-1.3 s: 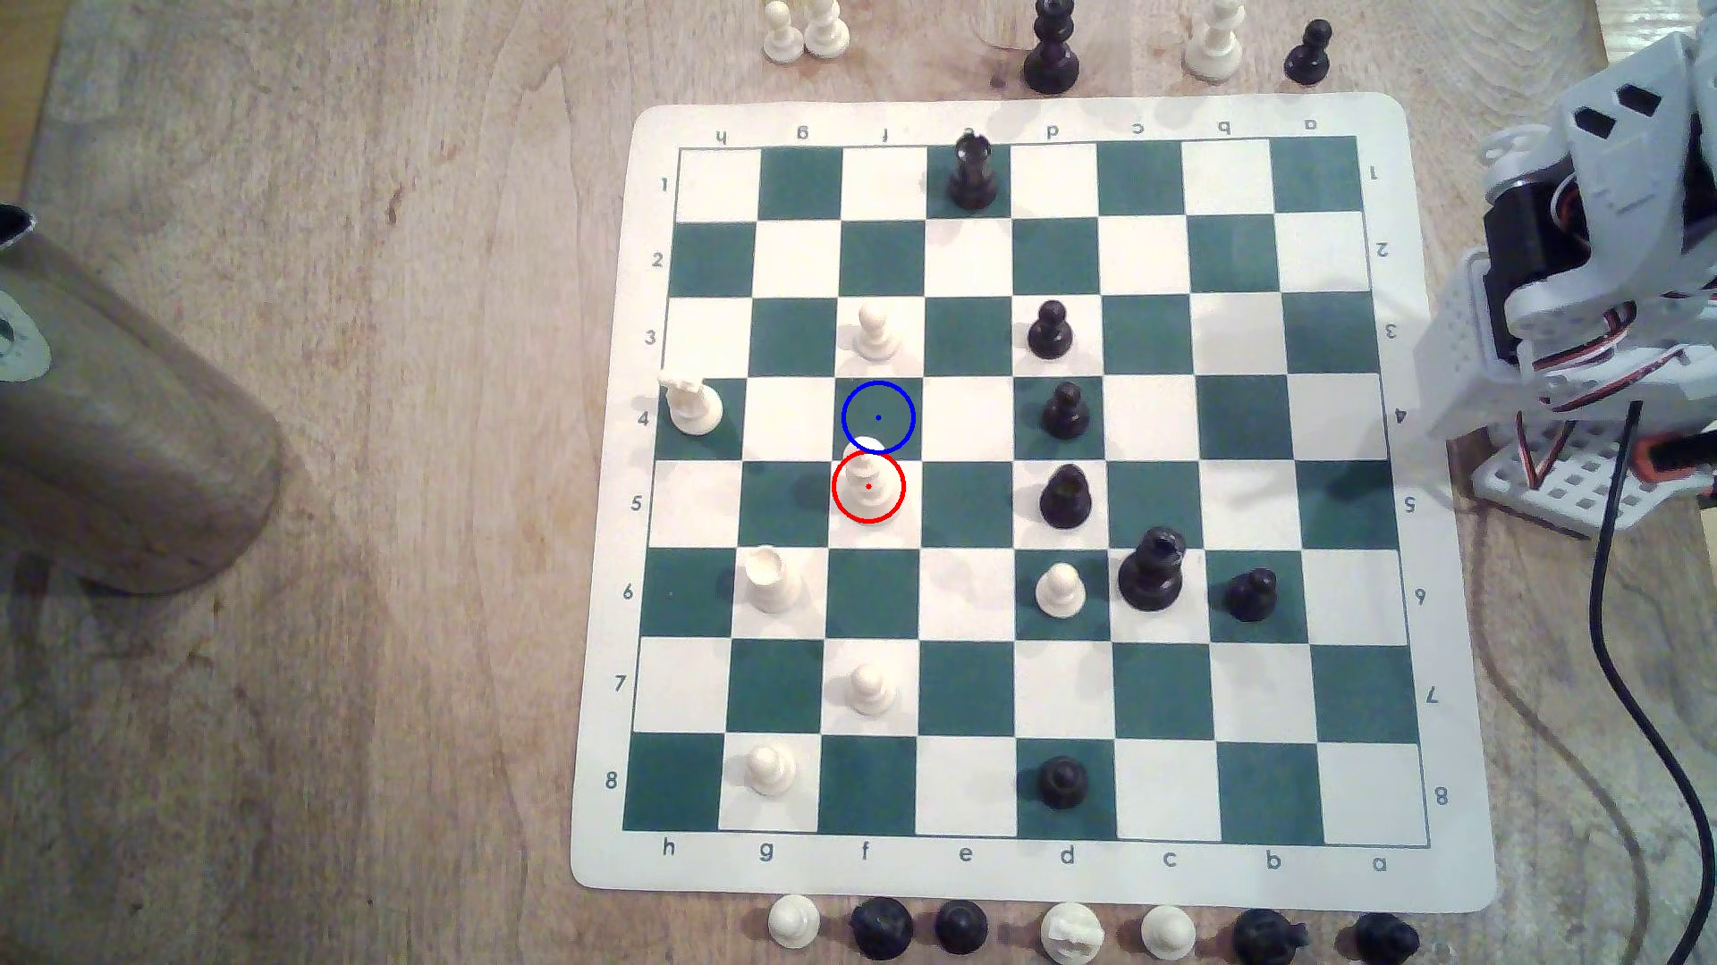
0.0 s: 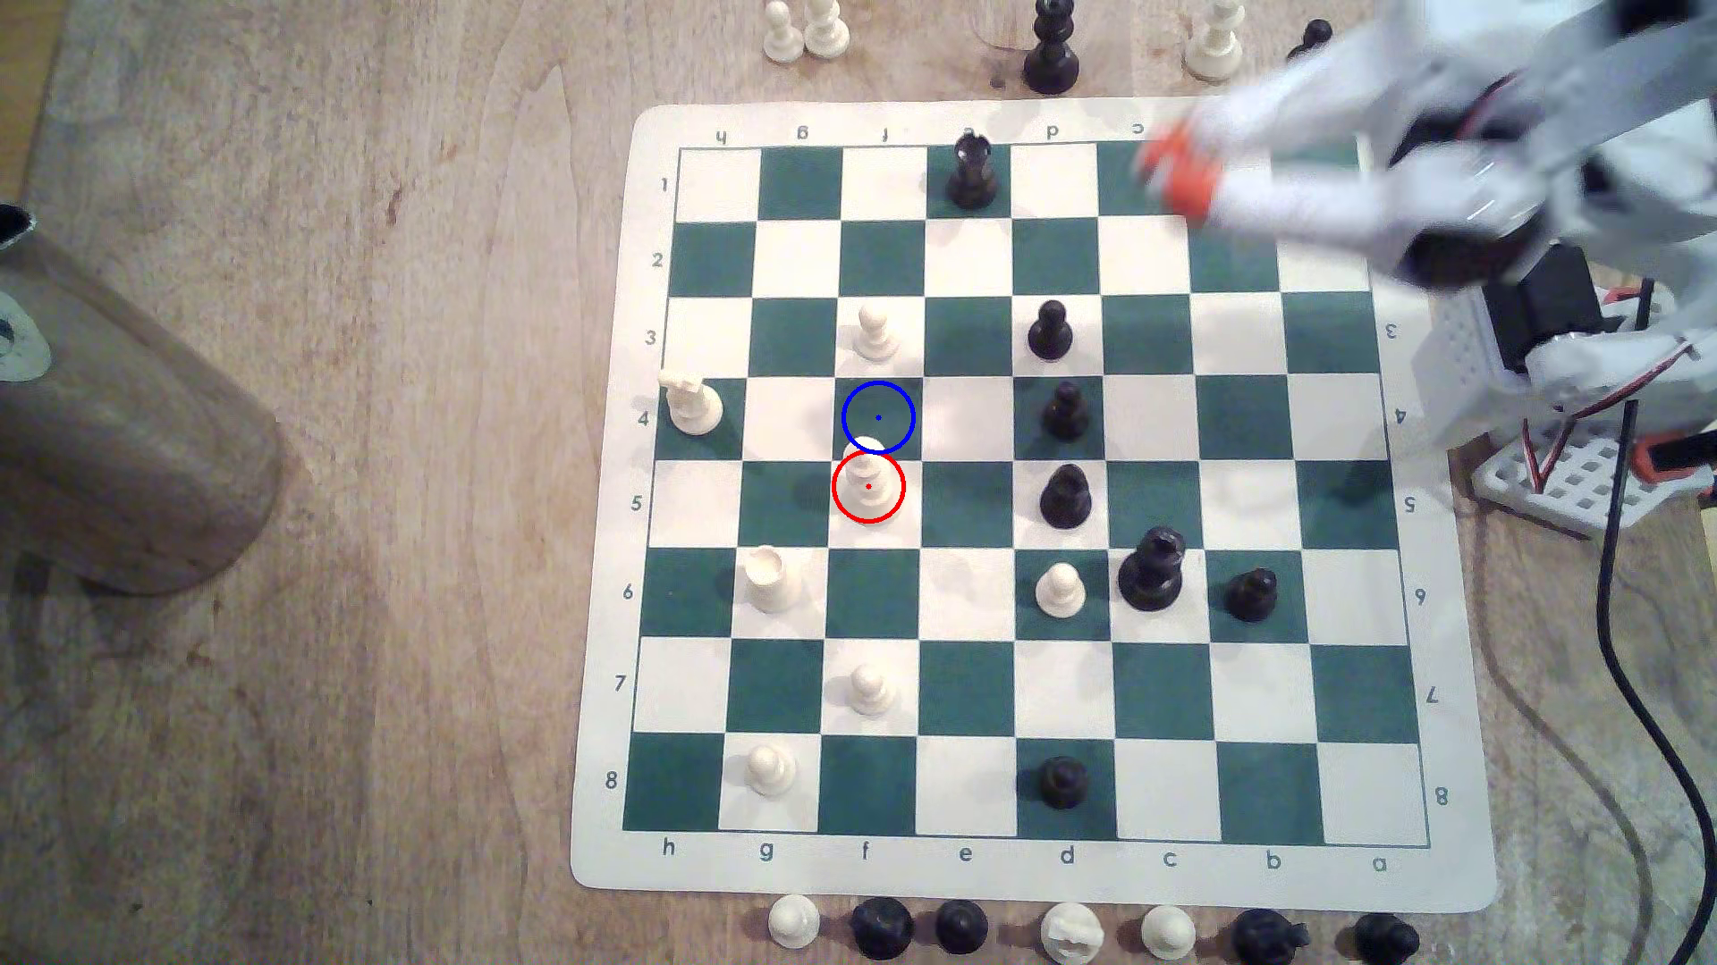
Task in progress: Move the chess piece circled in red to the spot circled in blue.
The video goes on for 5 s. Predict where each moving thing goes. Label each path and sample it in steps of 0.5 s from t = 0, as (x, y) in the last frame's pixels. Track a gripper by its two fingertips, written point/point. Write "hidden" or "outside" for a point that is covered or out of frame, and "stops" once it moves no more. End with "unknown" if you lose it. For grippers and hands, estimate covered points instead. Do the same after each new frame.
gripper: (1114, 199)/(1114, 199) (1102, 376)/(1120, 429) (977, 393)/(988, 449) (921, 414)/(924, 469) (873, 421)/(874, 480) (851, 438)/(852, 494) (855, 446)/(855, 497) (839, 454)/(839, 500) (840, 453)/(840, 482) (846, 454)/(846, 473) (868, 448)/(869, 467)

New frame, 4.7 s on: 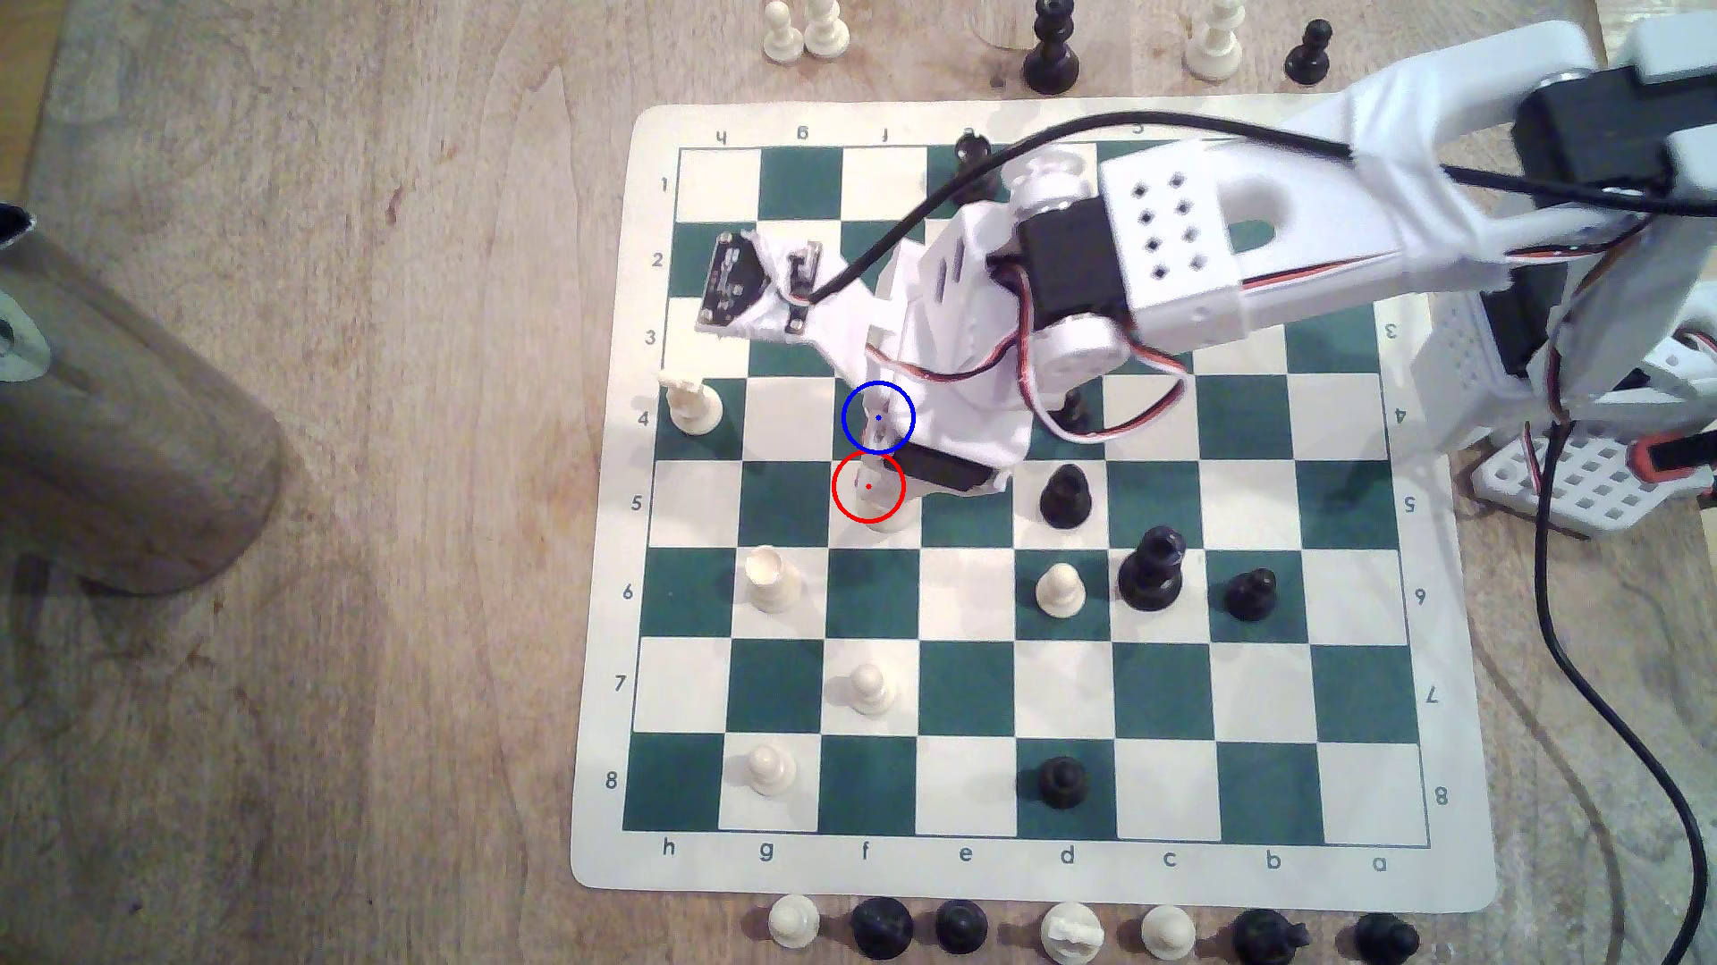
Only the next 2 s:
white chess bishop: (875, 485) (875, 444) (875, 403) stops
gripper: (855, 460)/(855, 478) (864, 419)/(865, 437) (838, 338)/(837, 356) (838, 357)/(837, 375) (847, 366)/(846, 383)

